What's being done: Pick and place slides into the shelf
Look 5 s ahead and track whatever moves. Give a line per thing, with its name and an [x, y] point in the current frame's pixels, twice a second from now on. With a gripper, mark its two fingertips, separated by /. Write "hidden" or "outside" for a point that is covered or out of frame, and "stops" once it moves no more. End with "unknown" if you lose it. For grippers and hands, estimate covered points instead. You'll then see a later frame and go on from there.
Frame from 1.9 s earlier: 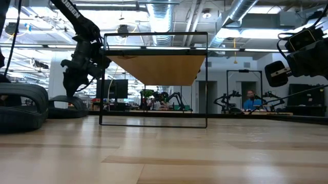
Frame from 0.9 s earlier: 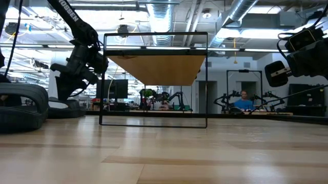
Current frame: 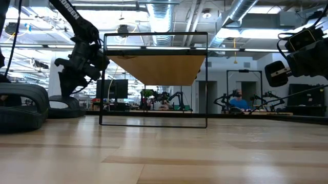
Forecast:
black slide sandal: [63, 107] [62, 107] [60, 107] [58, 107] [60, 100] [73, 80] [84, 55] [83, 29] [78, 16] [83, 12] [98, 14]
robot's left gripper: [64, 97]/[62, 95] [65, 97]/[63, 95] [63, 99]/[62, 97] [57, 96]/[57, 96] [61, 86]/[61, 86] [72, 66]/[72, 66] [76, 44]/[76, 44] [85, 13]/[85, 13] outside outside outside

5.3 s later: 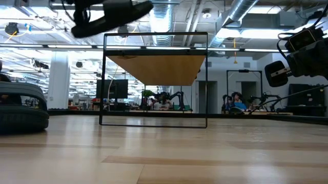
black slide sandal: [112, 18] [139, 16] [157, 32] [161, 39] [164, 47] [165, 50] [166, 52] stops
robot's left gripper: outside outside [159, 13]/[159, 13] [156, 22]/[156, 22] [163, 32]/[163, 32] [164, 36]/[164, 36] [163, 42]/[164, 39] [161, 46]/[164, 39] [151, 29]/[153, 23] [105, 28]/[102, 23] [49, 47]/[40, 40]

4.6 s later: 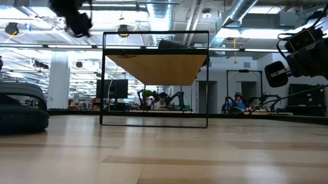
robot's left gripper: [90, 36]/[86, 31] [39, 52]/[28, 46] [18, 74]/[12, 72] [12, 98]/[10, 96] [15, 103]/[15, 102] [25, 87]/[21, 86] [21, 96]/[17, 98] [20, 102]/[14, 104] [23, 101]/[16, 105] [23, 101]/[16, 105] [33, 103]/[29, 106]

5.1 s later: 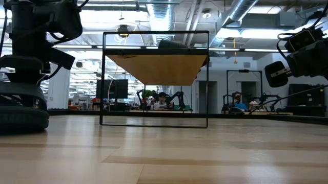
robot's left gripper: [33, 103]/[29, 106] [18, 106]/[11, 109] [20, 106]/[13, 110] [13, 109]/[5, 112] [13, 108]/[5, 112] [11, 108]/[4, 112] [12, 108]/[5, 112] [17, 110]/[9, 113] [18, 111]/[10, 113] [20, 111]/[12, 113] [22, 110]/[15, 113]

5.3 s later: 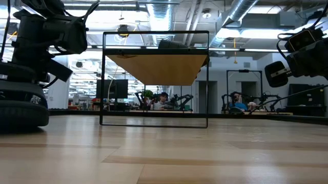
robot's left gripper: [22, 111]/[15, 113] [12, 111]/[12, 112] [14, 112]/[13, 112] [19, 112]/[19, 112] [21, 112]/[21, 112] [21, 112]/[20, 112] [20, 112]/[17, 113] [12, 117]/[9, 119] [14, 117]/[10, 120] [19, 119]/[16, 122] [22, 119]/[21, 120]

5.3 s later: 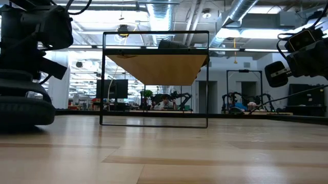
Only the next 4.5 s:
black slide sandal: [24, 105] [27, 103] [30, 102] [32, 97] [34, 90] [35, 77] [36, 64] [47, 25] hidden hidden
robot's left gripper: [23, 116]/[22, 116] [24, 102]/[24, 102] [17, 80]/[17, 80] [4, 60]/[4, 60] outside outside outside outside outside outside

